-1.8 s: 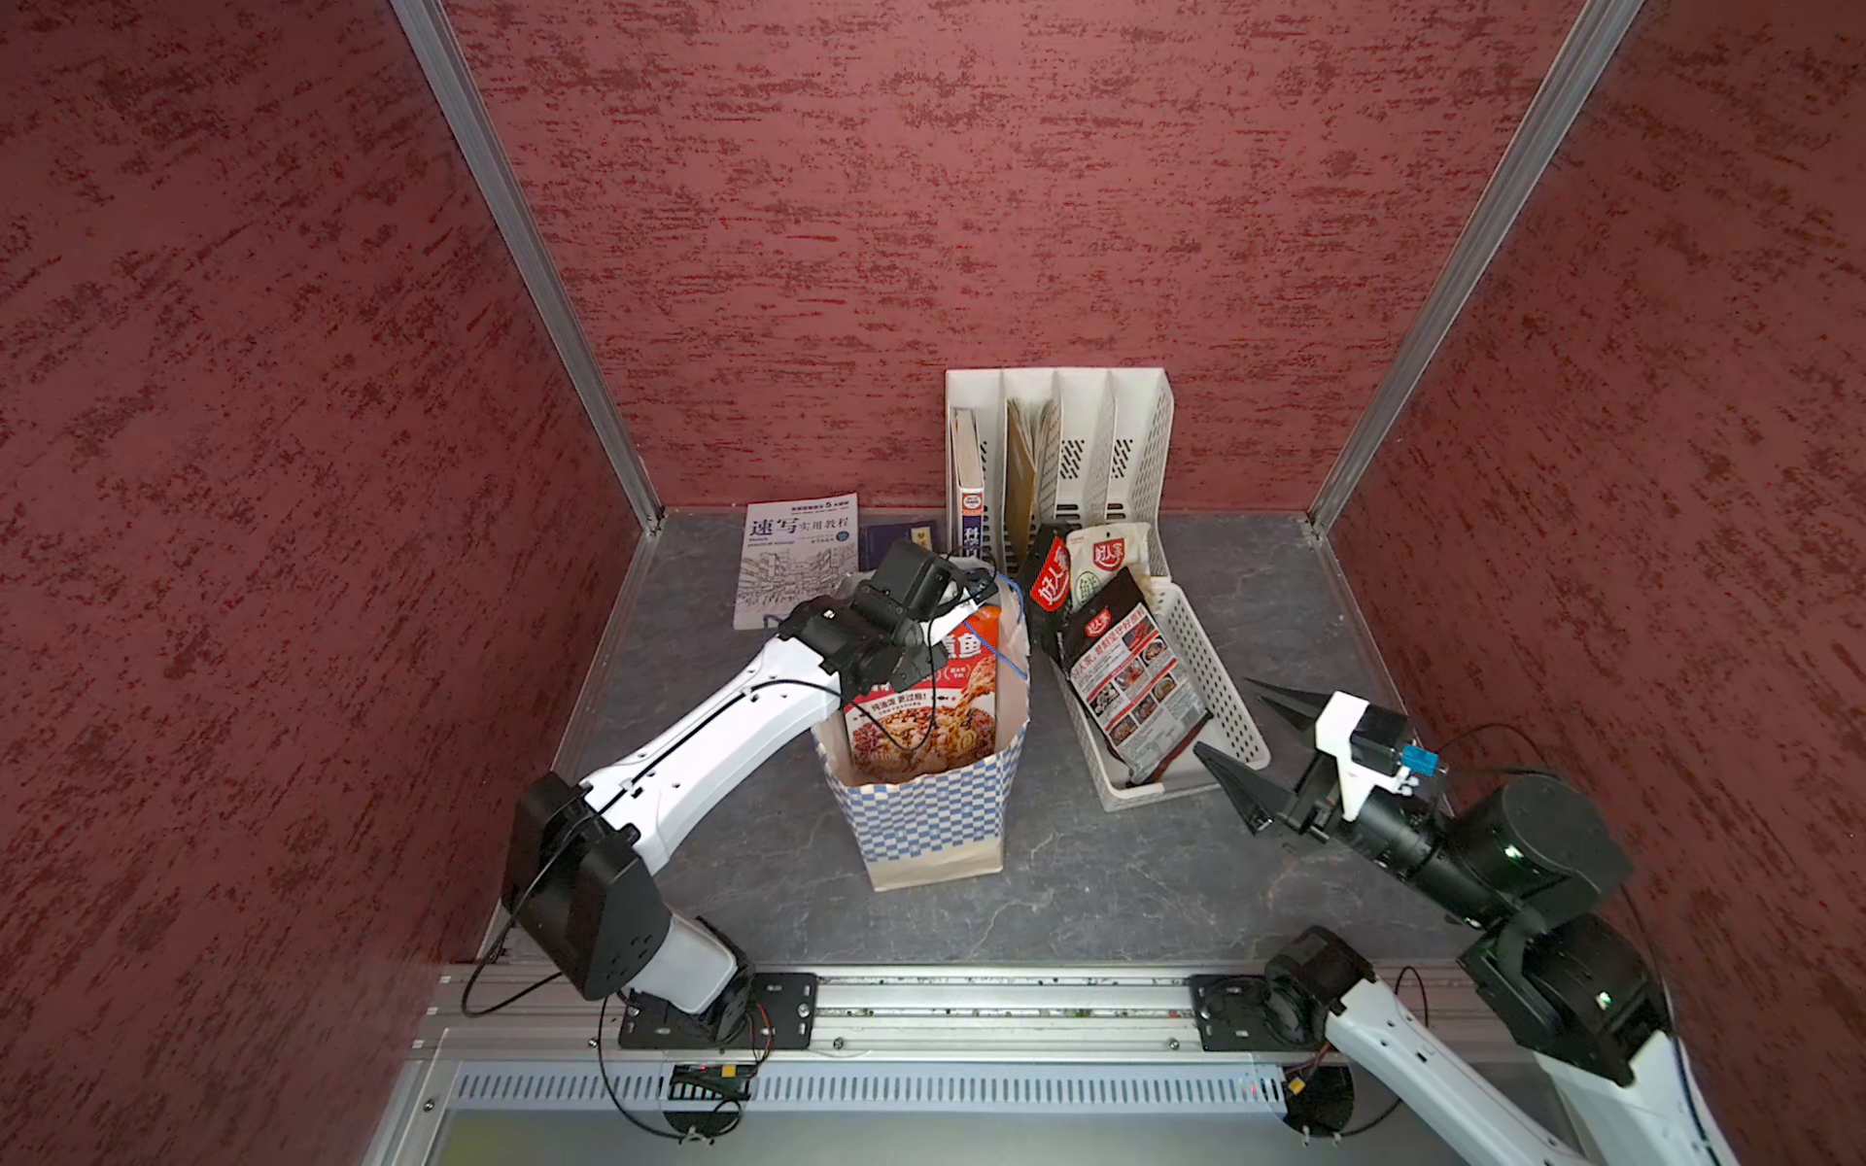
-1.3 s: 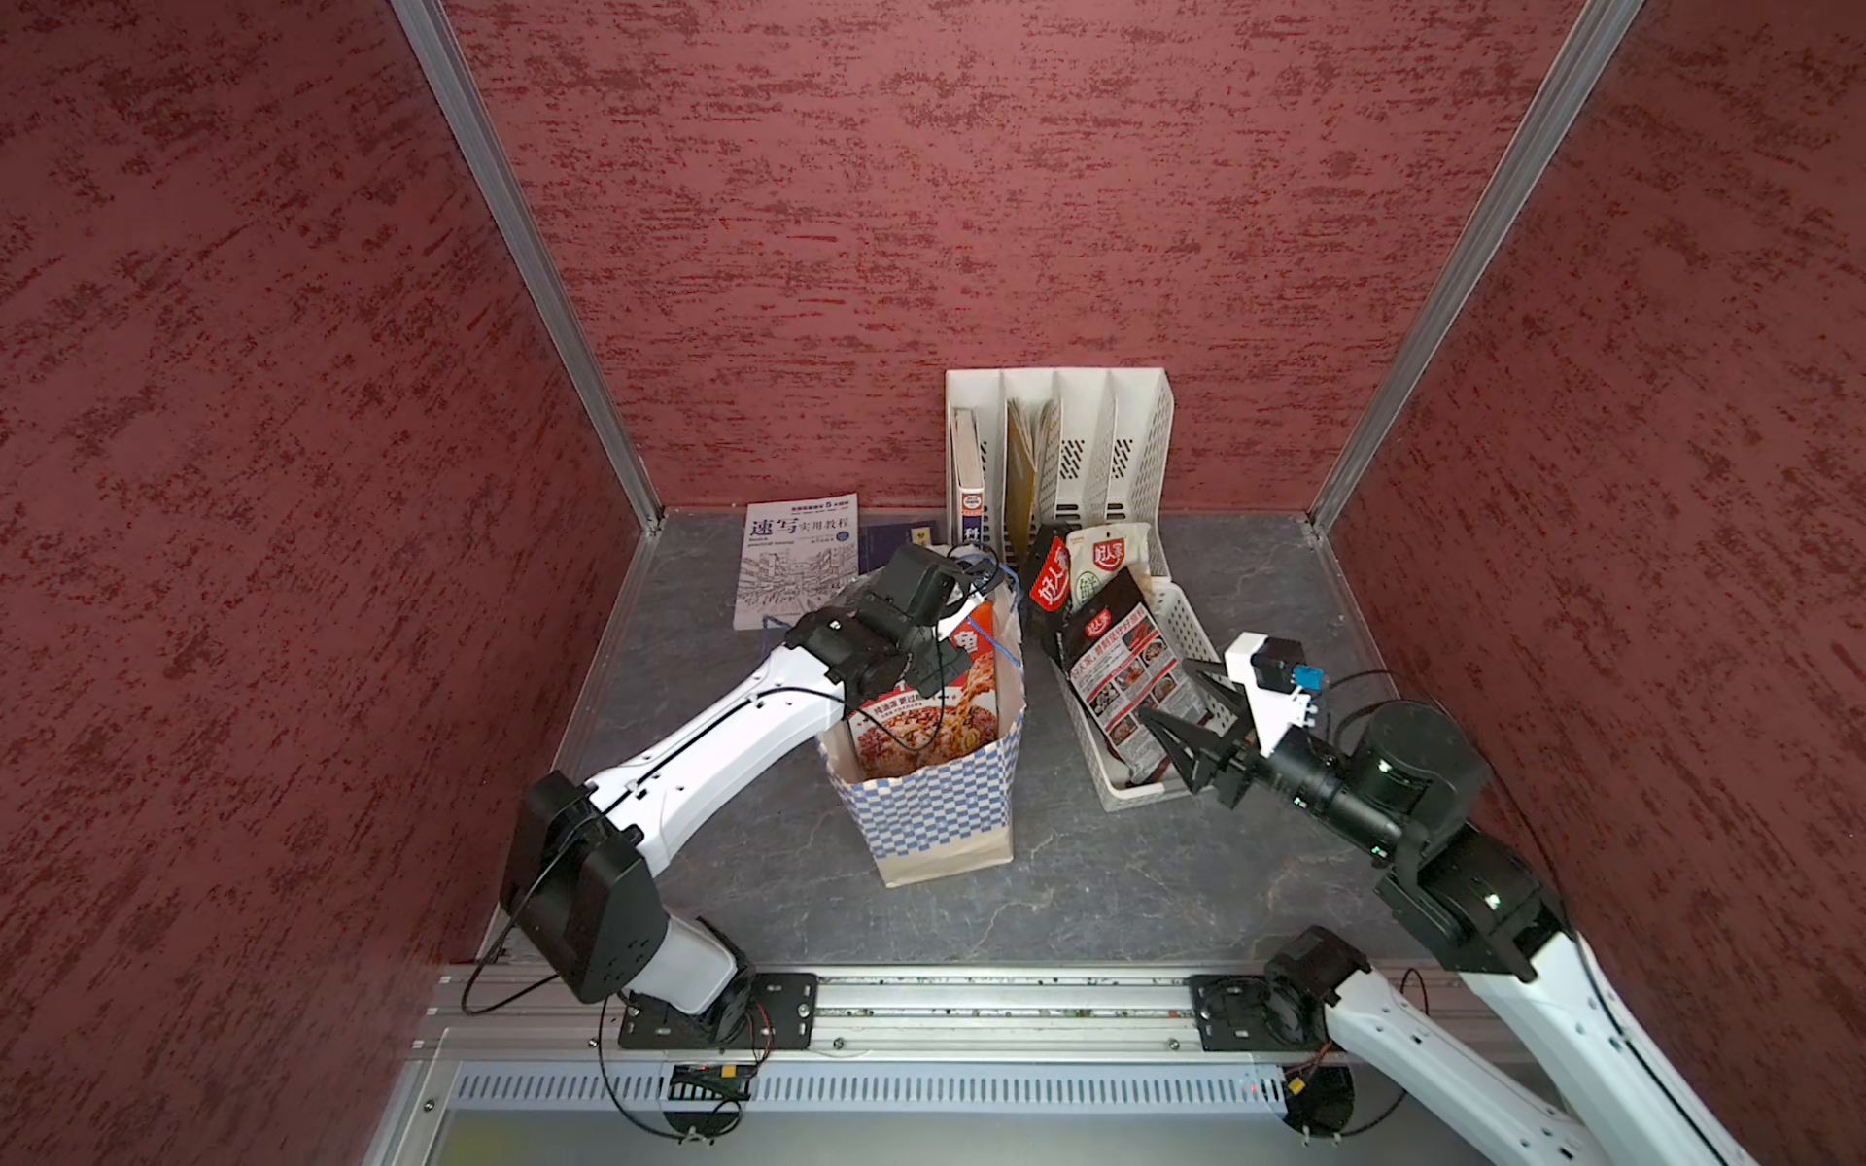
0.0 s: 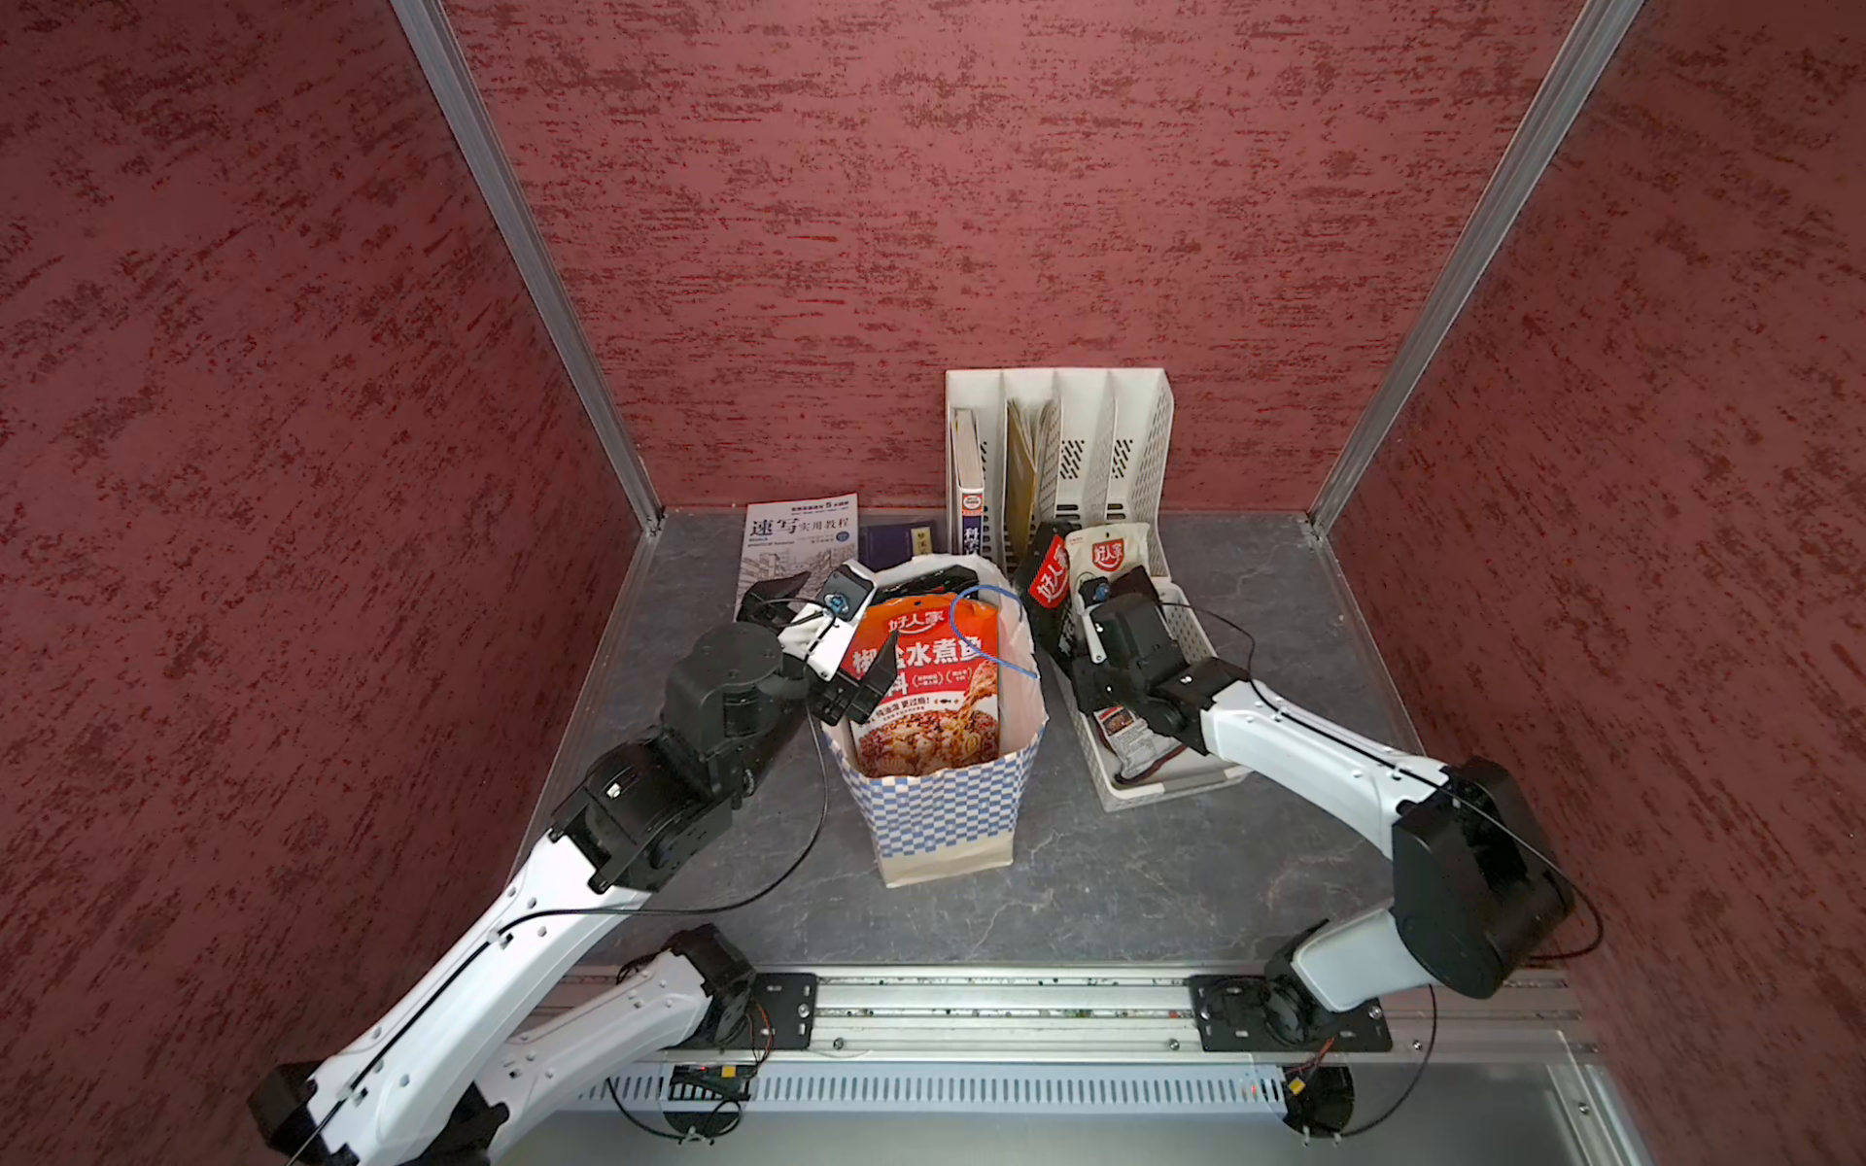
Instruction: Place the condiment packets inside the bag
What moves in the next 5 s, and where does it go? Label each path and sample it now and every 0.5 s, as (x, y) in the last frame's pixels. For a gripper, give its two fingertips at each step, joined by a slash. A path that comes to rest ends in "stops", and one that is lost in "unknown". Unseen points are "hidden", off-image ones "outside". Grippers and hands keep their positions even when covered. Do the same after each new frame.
dark brown condiment packet: (1131, 682) (1146, 650) (1147, 655) (1169, 761) (1162, 824) (1170, 862) (1103, 783) (1016, 677) (939, 606) (922, 647) (934, 659)
robot's left gripper: (809, 577)/(892, 633) (828, 579)/(908, 638) (913, 581)/(967, 678) (1073, 611)/(1068, 722) (1170, 634)/(1137, 721) (1167, 744)/(1155, 765) (1126, 721)/(1126, 723) (967, 504)/(968, 506) (896, 531)/(897, 532) (893, 551)/(895, 552) (903, 592)/(904, 593)
robot's right gripper: (1081, 663)/(1092, 659) (1153, 642)/(1154, 642) (1153, 653)/(1154, 652) (1178, 789)/(1178, 788) (1189, 852)/(1189, 850) (1207, 868)/(1207, 866) (1228, 869)/(1248, 766) (1244, 805)/(1292, 714) stops

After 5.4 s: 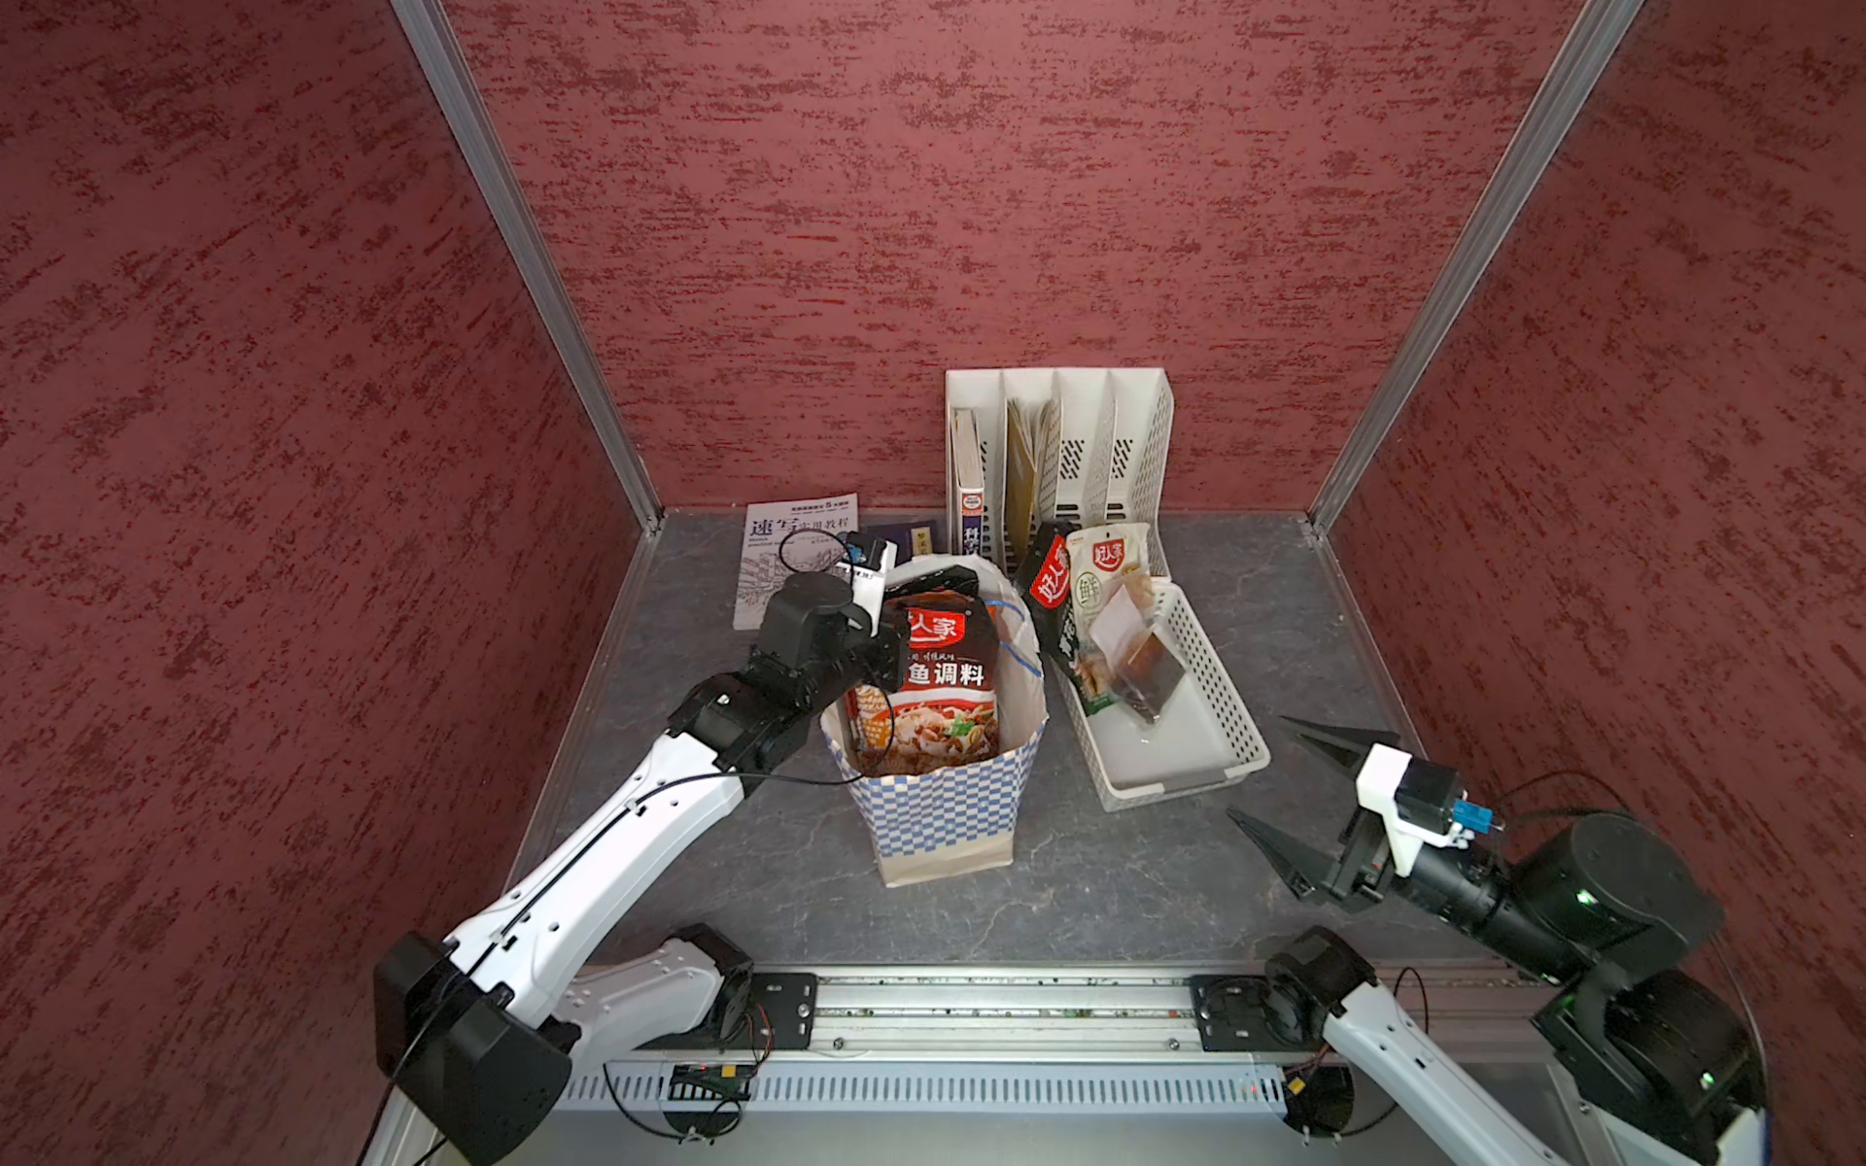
dark brown condiment packet: (930, 682) (933, 708) (933, 721) stops
clear spice packet: (1134, 644) (1134, 644) (1134, 644) (1131, 653) (1137, 661) (1088, 666) (995, 673) (903, 679) (883, 679) (930, 673) (913, 711)
white and green condiment packet: (1111, 606) (1111, 606) (1111, 606) (1109, 610) (1112, 616) (1117, 623) (1123, 630) (1129, 638) stops
robot's left gripper: (902, 613)/(904, 613) (913, 633)/(914, 634) (889, 617)/(933, 628) (845, 578)/(922, 600) (820, 596)/(900, 621) (817, 599)/(898, 629) (776, 595)/(865, 624) (708, 605)/(807, 620) stops
robot's right gripper: (1224, 804)/(1271, 722) (1204, 792)/(1250, 715) (1107, 693)/(1170, 661) (1078, 630)/(1141, 629) (1096, 620)/(1116, 622) (1149, 615)/(1150, 615) (1116, 574)/(1116, 573) (883, 629)/(884, 628) (895, 626)/(896, 625) (942, 625)/(943, 625) (905, 666)/(906, 666)

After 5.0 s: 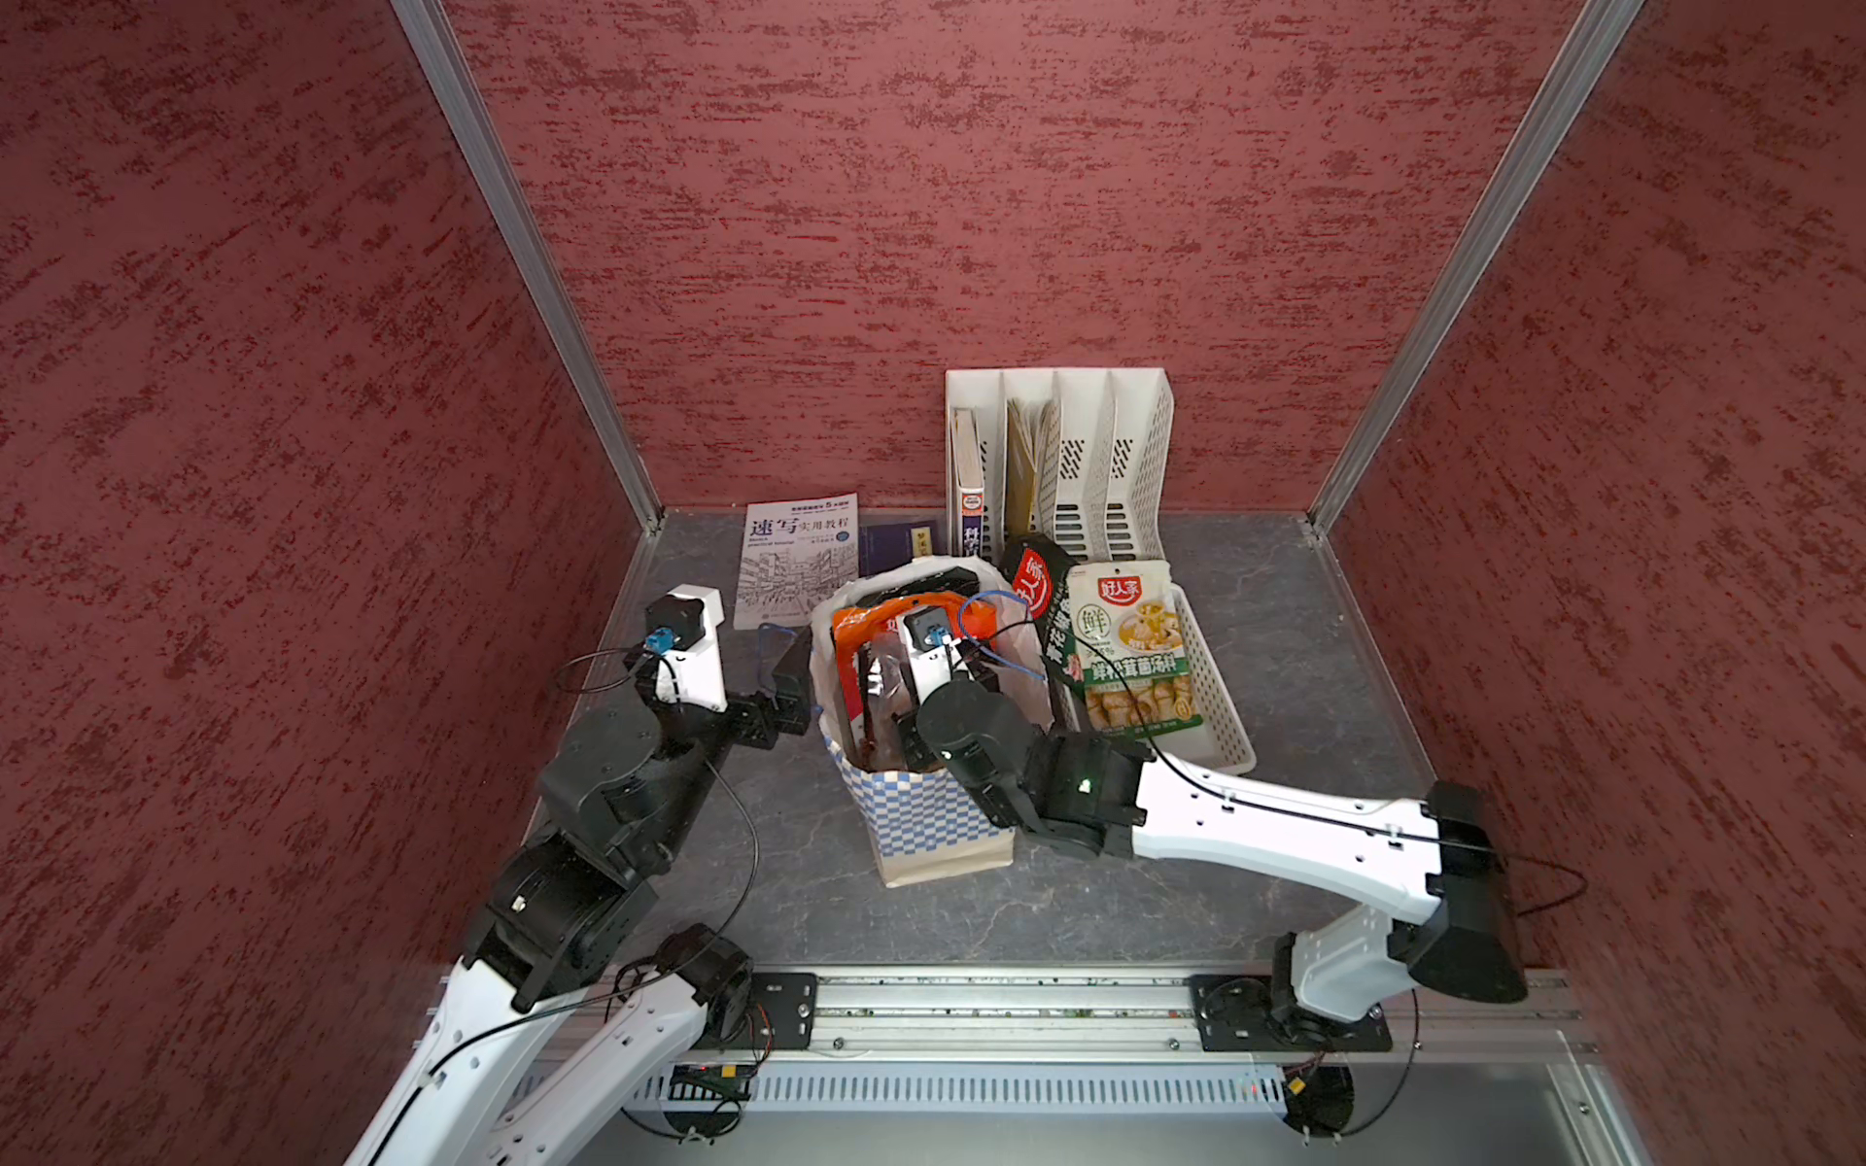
clear spice packet: (913, 711) (920, 725) (928, 738) stops
white and green condiment packet: (1134, 647) (1134, 649) (1134, 652) (1134, 654) (1136, 659) (1144, 664) (1153, 662) (1145, 672) (1133, 686) (1130, 735) (1050, 649)
black and green condiment packet: (1047, 606) (1047, 606) (1047, 606) (1044, 609) (1041, 613) (1048, 617) (1066, 620) hidden hidden (1096, 650) (1101, 652)
robot's left gripper: (711, 614)/(810, 631) (714, 617)/(812, 633) (726, 615)/(822, 633) (753, 617)/(844, 641) (760, 622)/(849, 648) (764, 624)/(852, 651) (769, 625)/(856, 653) (927, 617)/(995, 690) (977, 592)/(1039, 668) (1068, 658)/(1071, 757) (1013, 686)/(1014, 688)
robot's right gripper: (905, 666)/(906, 666) (906, 675)/(907, 674) (905, 668)/(938, 652) (1070, 576)/(1136, 567) (1045, 624)/(1098, 613) (1076, 613)/(1105, 608) (1112, 608)/(1112, 607) (1180, 568)/(1181, 568) (1211, 598)/(1211, 597) (1251, 712)/(1251, 710) (1204, 650)/(1211, 617)

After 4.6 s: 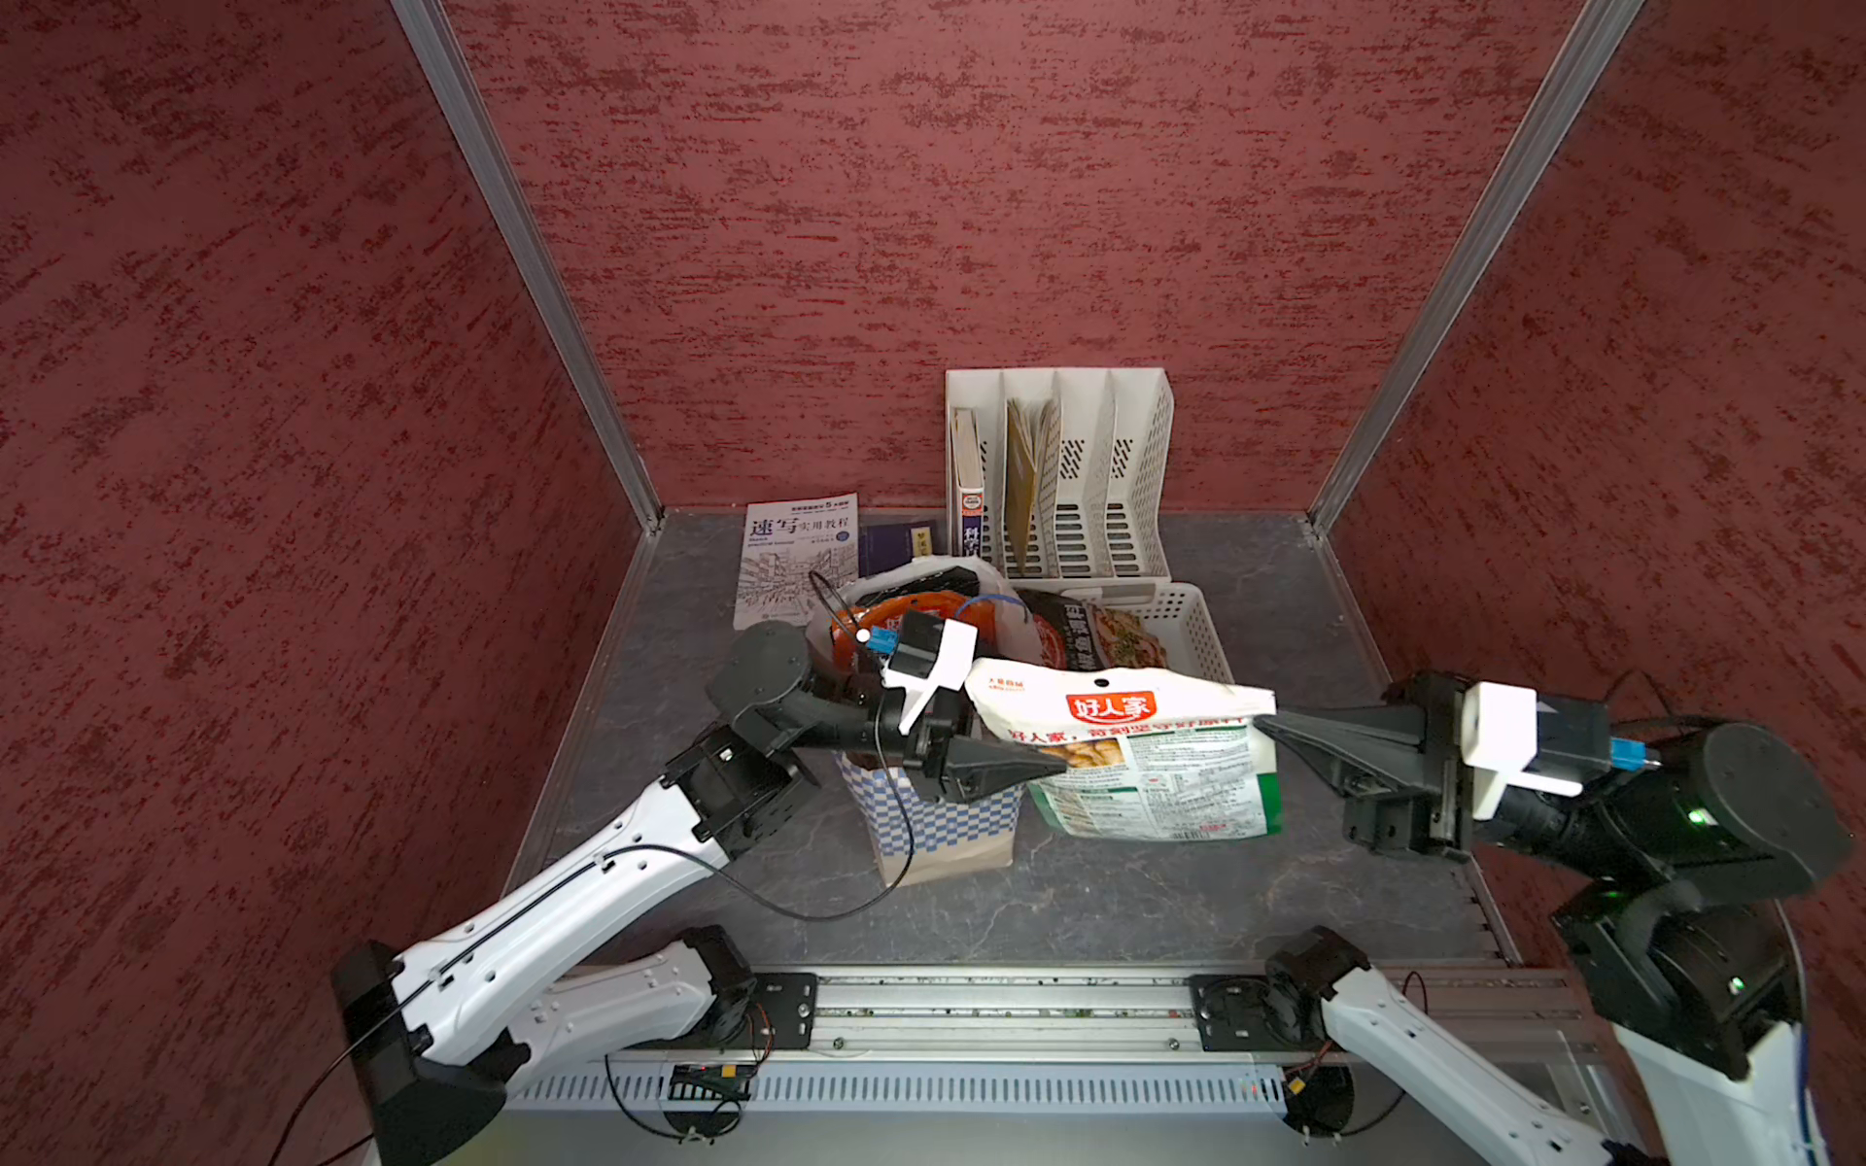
white and green condiment packet: (1131, 749) (1029, 624) (933, 630) (939, 674) (945, 719) (951, 764) (924, 749) stops
black and green condiment packet: (1096, 650) (1102, 653) (1102, 653) (1102, 653) (1102, 653) (1102, 653) (1102, 653) (1090, 647) (1085, 638) (1110, 626) (1135, 615)
robot's left gripper: (1067, 693)/(1062, 763) (976, 649)/(977, 652) (892, 659)/(894, 661) (907, 714)/(908, 716) (908, 723)/(909, 724) (907, 744)/(909, 751) (883, 695)/(914, 761) (817, 607)/(884, 665) (762, 600)/(845, 630) (755, 606)/(839, 634) (785, 645)/(859, 684)
robot's right gripper: (1254, 708)/(1254, 706) (1179, 616)/(1180, 606) (1089, 605)/(1089, 604) (1134, 644)/(1134, 643) (1135, 627)/(1136, 627) (1129, 620)/(1130, 619) (1108, 628)/(1122, 618) (1049, 734)/(1086, 682) (1038, 700)/(1065, 661) (1114, 636)/(1115, 635) (1195, 587)/(1196, 586)

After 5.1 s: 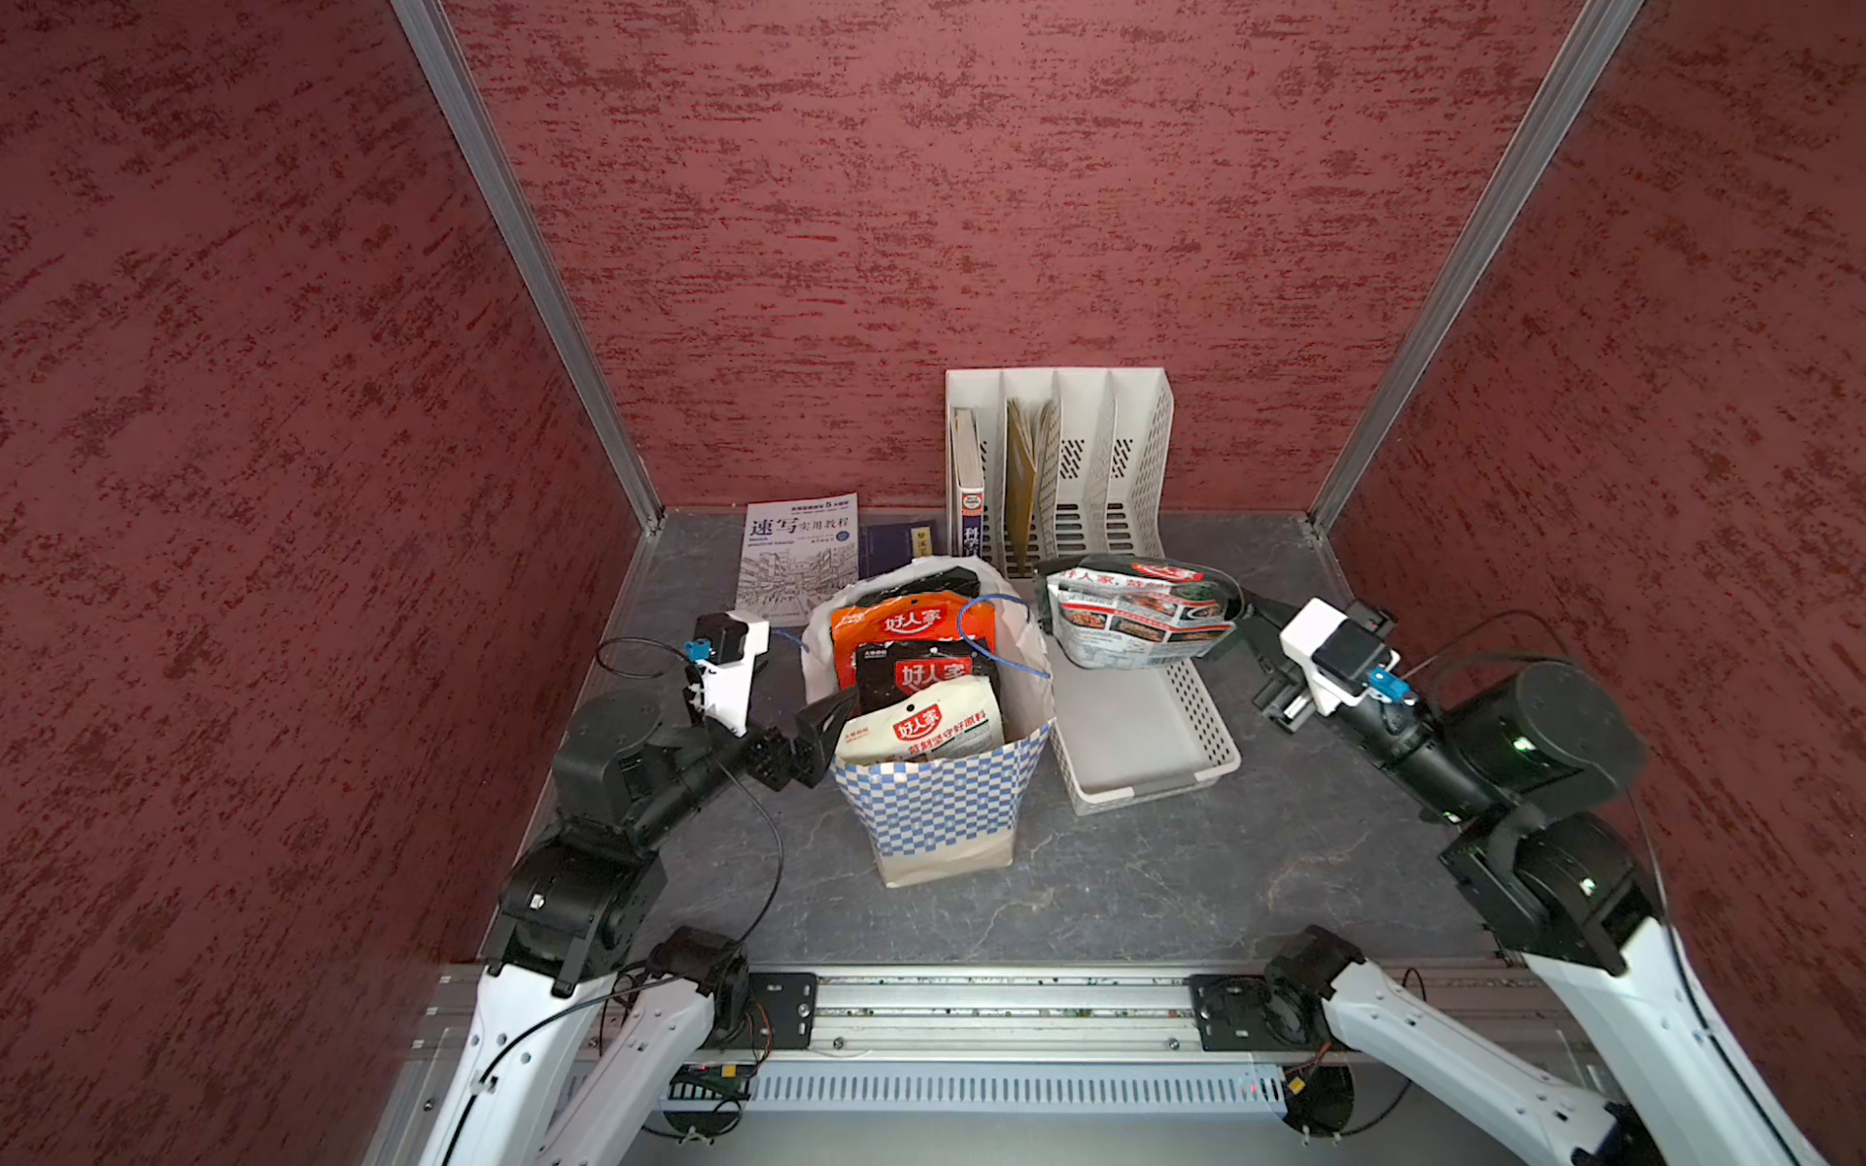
black and green condiment packet: (1140, 612) (1060, 636) (981, 660) (965, 667) (965, 669) (959, 683) (943, 713) (928, 743) (924, 765) stops
robot's left gripper: (781, 654)/(856, 691) (779, 706)/(851, 728) (753, 708)/(829, 732) (749, 704)/(827, 727) (749, 703)/(827, 727) (748, 705)/(826, 728) (742, 700)/(822, 724) (741, 692)/(821, 715) (728, 683)/(810, 691) (743, 679)/(814, 681) (751, 685)/(810, 684)
robot's right gripper: (1206, 586)/(1207, 584) (1114, 560)/(1115, 558) (1004, 550)/(1005, 548) (1003, 552)/(1004, 550) (1016, 584)/(1017, 583) (1001, 619)/(1002, 618) (985, 657)/(986, 656) (968, 714)/(968, 713) (977, 751)/(977, 744) (974, 737)/(977, 701) (939, 731)/(939, 730)

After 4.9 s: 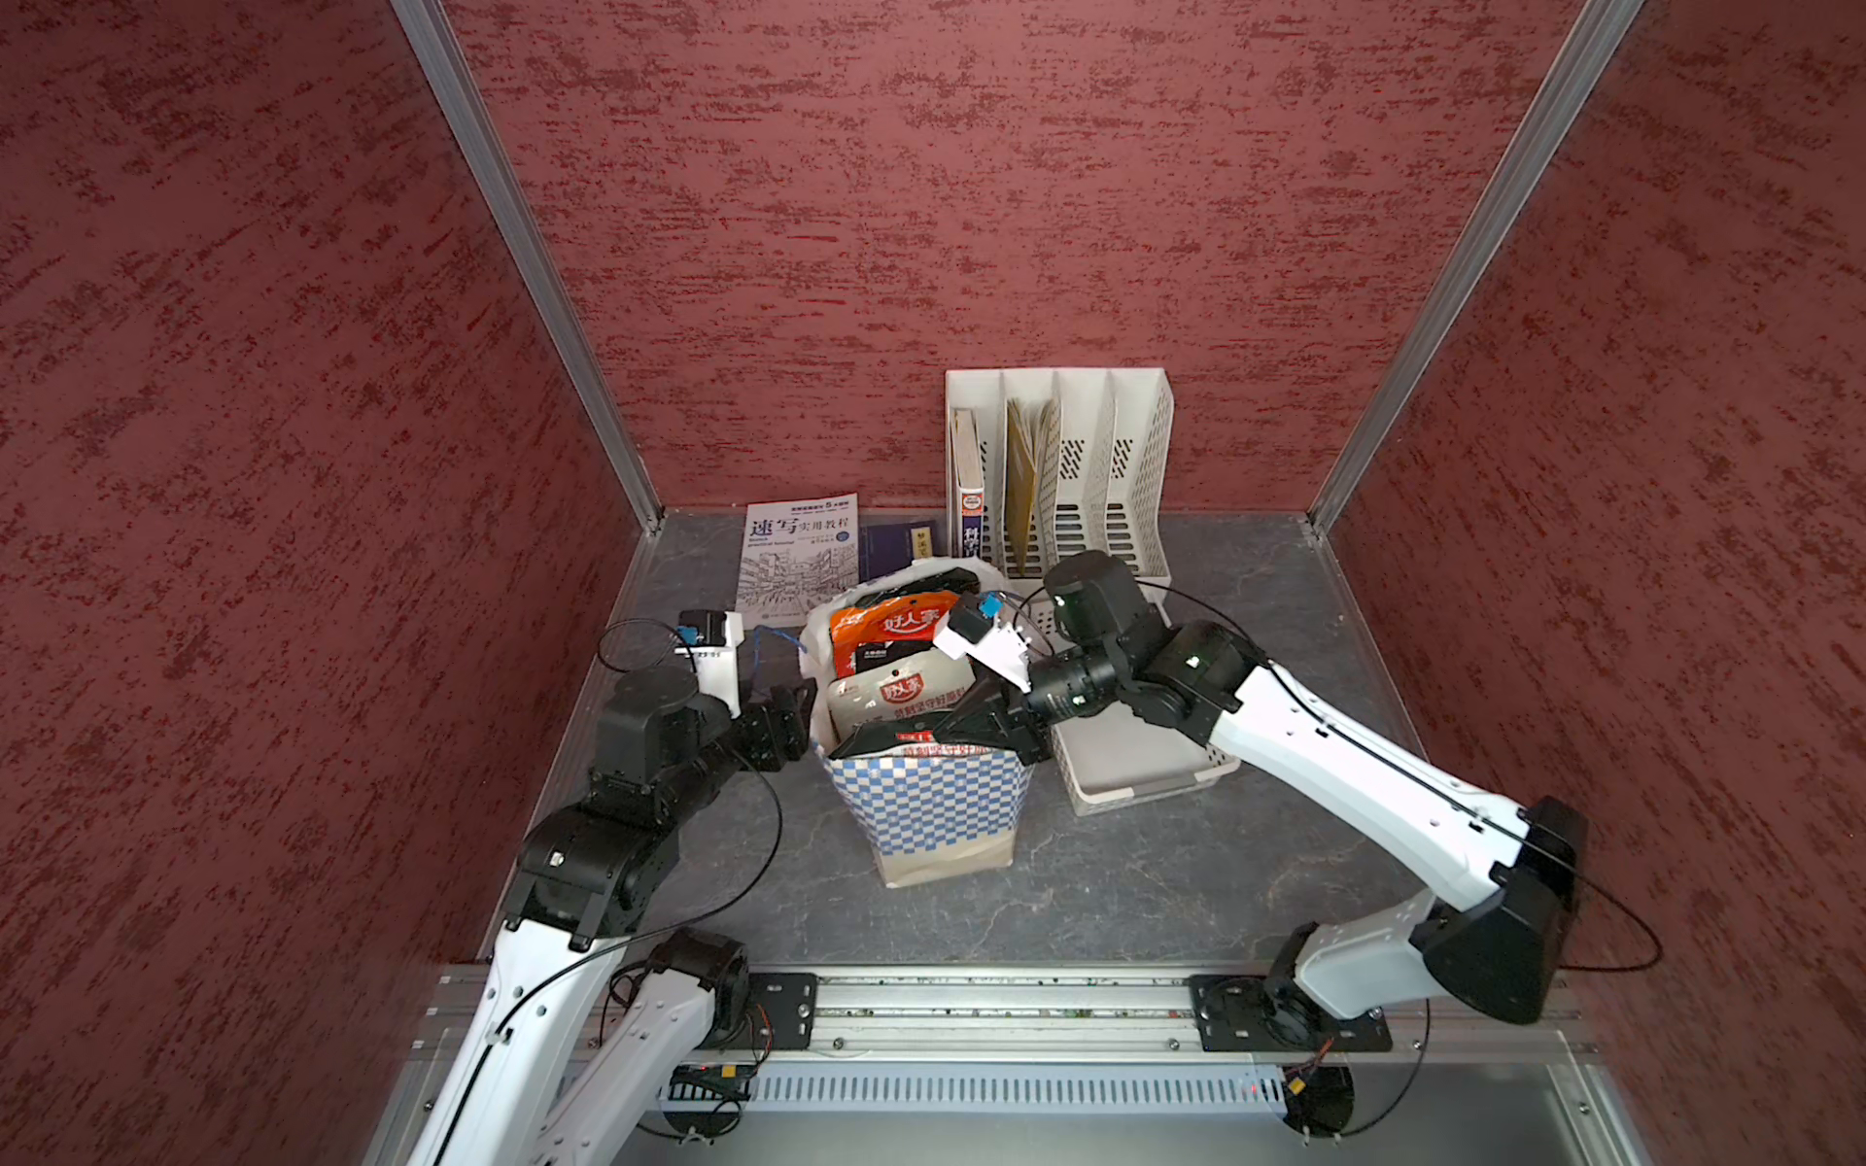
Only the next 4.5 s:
blue checkered paper bag: (933, 729) (933, 729) (923, 726) (914, 723) (904, 720) (885, 711) (867, 703) (848, 694) stops
orange condiment packet: (918, 679) (918, 679) (913, 675) (907, 671) (901, 668) (887, 659) (874, 650) stops
dark brown condiment packet: (930, 720) (930, 720) (923, 716) (916, 712) (910, 708) (894, 700) (879, 691) (863, 682) stops
white and green condiment packet: (913, 729) (913, 729) (909, 727) (905, 725) (901, 723) (884, 713) (868, 703) stops
black and green condiment packet: (924, 775) (924, 778) (922, 773) (920, 769) (918, 764) (891, 755) (864, 746) (837, 737) stops
robot's left gripper: (754, 685)/(814, 684) (762, 685)/(823, 677) (717, 678)/(774, 642) (757, 680)/(768, 649) (759, 586)/(759, 585) (774, 577)/(775, 576) (678, 622)/(748, 602) (632, 668)/(709, 633) (701, 676)/(773, 664) (710, 646)/(780, 636)
robot's right gripper: (936, 732)/(937, 731) (955, 751)/(957, 736) (985, 699)/(1016, 636) (935, 652)/(974, 617) (942, 577)/(943, 577) (953, 574)/(954, 572) (1015, 590)/(1071, 550) (1211, 612)/(1290, 604) (1170, 674)/(1236, 664) (1175, 654)/(1240, 650)

